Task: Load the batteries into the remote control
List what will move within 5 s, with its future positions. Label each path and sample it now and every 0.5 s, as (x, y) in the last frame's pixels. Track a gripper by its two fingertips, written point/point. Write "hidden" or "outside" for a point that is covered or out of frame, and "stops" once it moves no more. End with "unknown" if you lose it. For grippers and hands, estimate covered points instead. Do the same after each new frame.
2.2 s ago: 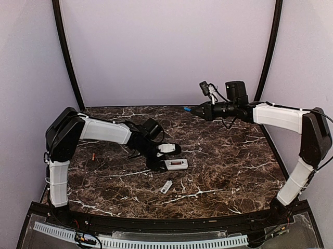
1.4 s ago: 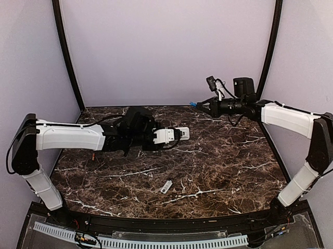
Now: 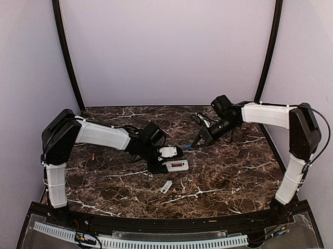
blue battery: (189, 146) (182, 153) (179, 160) (177, 164) (177, 165) hidden hidden hidden hidden (177, 167) (177, 166)
robot's left gripper: (166, 163)/(167, 173) (163, 159)/(165, 173) (165, 156)/(166, 163) (172, 162)/(172, 170) (171, 164)/(172, 173) (174, 165)/(174, 173) (175, 167)/(175, 169) stops
robot's right gripper: (193, 146)/(193, 146) (184, 152)/(184, 152) (181, 160)/(182, 160) (180, 164)/(181, 164) (179, 166)/(180, 165) (178, 168)/(179, 168) (178, 168)/(179, 168) (178, 168)/(179, 168) (177, 167)/(179, 167) (176, 164)/(178, 164) (177, 160)/(179, 160)

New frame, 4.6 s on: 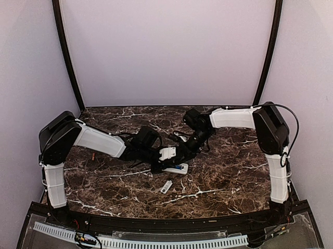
robot's left gripper: (174, 166)/(174, 168) (173, 164)/(173, 167) (170, 159)/(170, 163) (156, 147)/(159, 154) (146, 145)/(152, 151) (135, 139)/(144, 144) (124, 139)/(135, 141) (101, 142)/(116, 141) (84, 162)/(97, 156) (90, 158)/(95, 156) (96, 157)/(97, 157)
robot's right gripper: (176, 163)/(178, 163) (177, 160)/(180, 159) (178, 158)/(181, 158) (178, 161)/(180, 158) (174, 158)/(176, 152) (175, 167)/(177, 161) (175, 165)/(176, 160) (173, 157)/(174, 151) (173, 152)/(175, 146) (174, 150)/(176, 145) (175, 150)/(176, 144)

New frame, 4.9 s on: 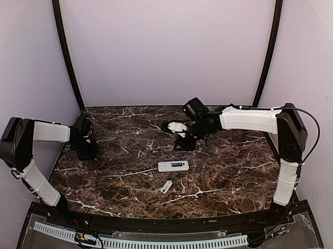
orange battery: hidden (134, 123) (148, 128) (158, 131) (158, 132) (159, 133) (161, 136) (173, 151) (179, 161) stops
robot's left gripper: (95, 157)/(96, 157) (122, 132)/(123, 133) (151, 127)/(151, 129) (158, 133)/(158, 134) (159, 133)/(159, 135) (159, 134)/(160, 135) (158, 128)/(162, 143) (161, 157)/(163, 171) (164, 162)/(166, 176) stops
robot's right gripper: (175, 150)/(176, 144) (175, 123)/(179, 120) (163, 114)/(169, 116) (159, 120)/(164, 122) (160, 131)/(163, 132) (160, 133)/(162, 133) (163, 136)/(164, 136) (184, 156)/(184, 157) (181, 159)/(182, 159) (181, 159)/(182, 159) (182, 162)/(183, 162)

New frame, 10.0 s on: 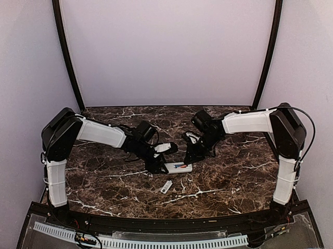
robot's left gripper: (166, 165)/(167, 173) (166, 166)/(167, 173) (166, 166)/(168, 173) (166, 166)/(167, 173) (165, 164)/(167, 174) (159, 143)/(165, 155) (135, 133)/(147, 140) (132, 135)/(144, 143) stops
robot's right gripper: (185, 163)/(187, 163) (186, 165)/(186, 165) (184, 166)/(185, 166) (182, 166)/(183, 166) (178, 158)/(180, 158) (176, 151)/(180, 145) (171, 180)/(163, 162) (172, 188)/(161, 176) (173, 189)/(166, 182) (171, 187)/(167, 183) (170, 186)/(167, 183)

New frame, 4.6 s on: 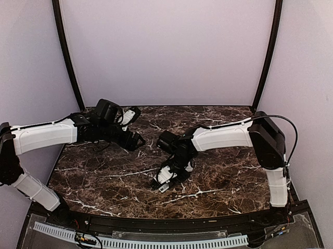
white battery cover: (165, 187) (166, 185) (173, 175) (180, 165) (181, 164) (181, 165) (181, 165) (181, 165) (180, 165) (180, 165) (178, 163)
robot's left gripper: (133, 136)/(145, 143) (133, 136)/(145, 143) (135, 138)/(147, 145) (138, 151)/(149, 158) (141, 158)/(152, 165) (141, 158)/(152, 165) (143, 160)/(153, 168) stops
robot's right gripper: (171, 186)/(167, 183) (171, 186)/(168, 183) (178, 176)/(176, 172) (187, 166)/(185, 162) (186, 165)/(185, 161) (185, 166)/(185, 162) (185, 166)/(184, 162) (185, 166)/(184, 162) (185, 166)/(184, 163) (184, 166)/(184, 164) (182, 166)/(182, 166)

